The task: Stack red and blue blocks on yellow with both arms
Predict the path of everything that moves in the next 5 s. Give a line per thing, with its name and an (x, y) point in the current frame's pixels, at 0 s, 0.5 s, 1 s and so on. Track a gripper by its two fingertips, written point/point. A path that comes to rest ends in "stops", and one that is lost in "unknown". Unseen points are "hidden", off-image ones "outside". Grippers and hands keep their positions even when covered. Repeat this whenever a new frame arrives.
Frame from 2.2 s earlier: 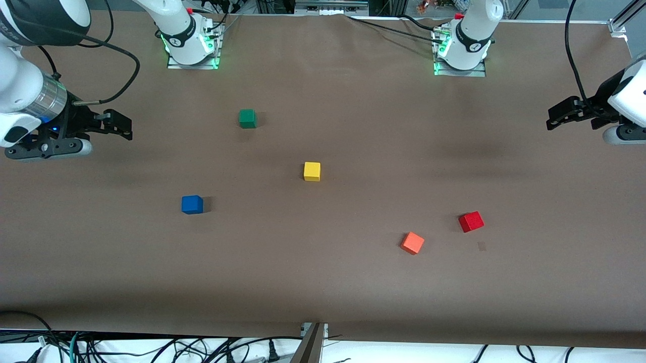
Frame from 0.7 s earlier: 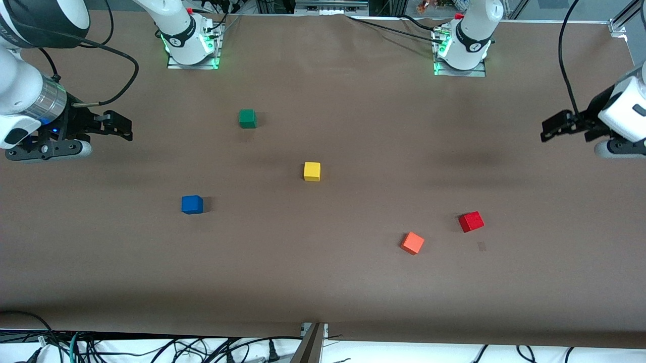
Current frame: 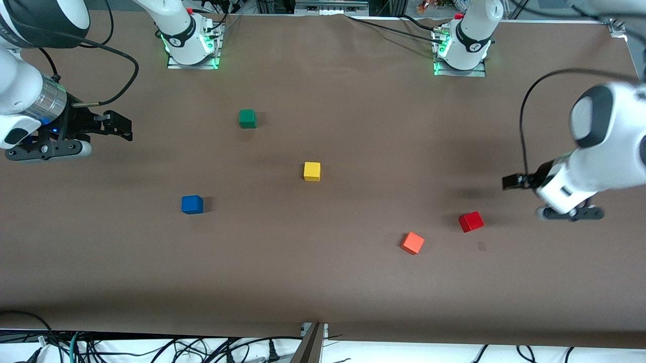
red block: (471, 222) (471, 222) (471, 222) (471, 223) (471, 226) (471, 232) (471, 232) (471, 232) (471, 232) (469, 232) (447, 226)
robot's left gripper: (504, 187)/(537, 186) (467, 206)/(494, 202) (454, 207)/(479, 202) (454, 214)/(478, 208) (460, 217)/(472, 213) (462, 217)/(471, 214) (455, 228)/(479, 219) (458, 233)/(481, 223) (463, 239)/(486, 228) (469, 239)/(483, 232) (447, 236)/(461, 230)

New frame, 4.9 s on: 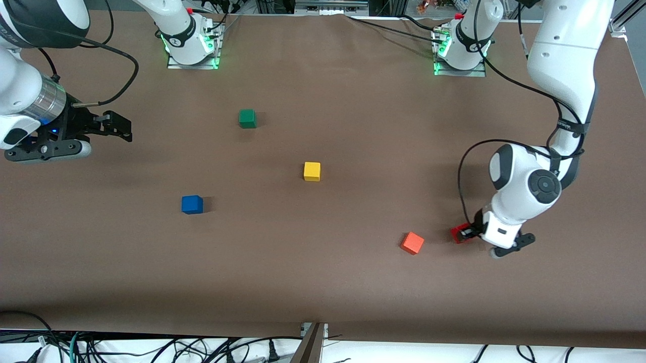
red block: (463, 233) (381, 199) (334, 173) hidden (311, 166) (308, 170) (309, 169) stops
blue block: (192, 205) (192, 205) (192, 205) (192, 205) (192, 205) (192, 205) (194, 204) (198, 197) (204, 185) (202, 173) (219, 166)
robot's left gripper: (457, 239)/(471, 233) (381, 209)/(398, 206) (321, 173)/(338, 174) (310, 167)/(327, 170) (302, 165)/(318, 168) (298, 169)/(314, 171) (298, 170)/(314, 171) (302, 166)/(319, 167) (303, 166)/(319, 167) (297, 164)/(325, 166) (328, 175)/(359, 173)
robot's right gripper: (90, 143)/(129, 138) (95, 143)/(134, 138) (104, 150)/(141, 146) (139, 181)/(171, 177) (171, 209)/(199, 205) (176, 210)/(202, 205) (186, 206)/(201, 204) (183, 204)/(200, 201) (196, 189)/(213, 188) (191, 174)/(210, 173) (206, 167)/(224, 167)

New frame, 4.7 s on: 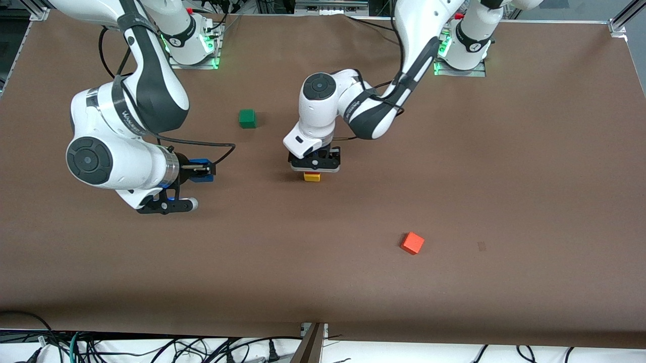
blue block: (201, 170) (229, 164) (271, 158) (299, 156) (303, 156) (307, 157) (312, 157) stops
robot's left gripper: (299, 166)/(327, 167) (360, 186)/(393, 182) (490, 188)/(527, 181) (552, 159)/(594, 157) (557, 158)/(599, 155) (555, 158)/(596, 156) (552, 158)/(593, 156) (552, 158)/(594, 156) (552, 158)/(594, 156) (551, 158)/(593, 156) (543, 158)/(582, 156)
robot's right gripper: (191, 172)/(210, 171) (219, 165)/(237, 166) (269, 154)/(286, 158) (291, 147)/(308, 150) (294, 150)/(311, 152) (298, 154)/(314, 155) (302, 154)/(318, 155) stops

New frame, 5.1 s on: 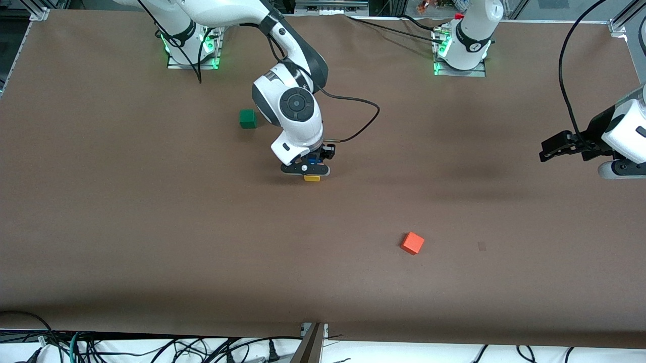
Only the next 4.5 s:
robot's left gripper: (542, 157)/(581, 156) (540, 157)/(578, 156) (539, 156)/(578, 155) (543, 157)/(581, 156) (545, 150)/(585, 149) (553, 149)/(594, 147) (550, 149)/(591, 148) (549, 149)/(589, 148) (548, 150)/(588, 148) (543, 150)/(581, 149)
robot's right gripper: (304, 158)/(320, 159) (303, 159)/(321, 160) (299, 159)/(324, 160) (280, 158)/(310, 162) (229, 130)/(264, 134) (155, 100)/(195, 101) (120, 92)/(158, 91) (112, 103)/(151, 102) (105, 108)/(145, 106) (90, 118)/(131, 115)

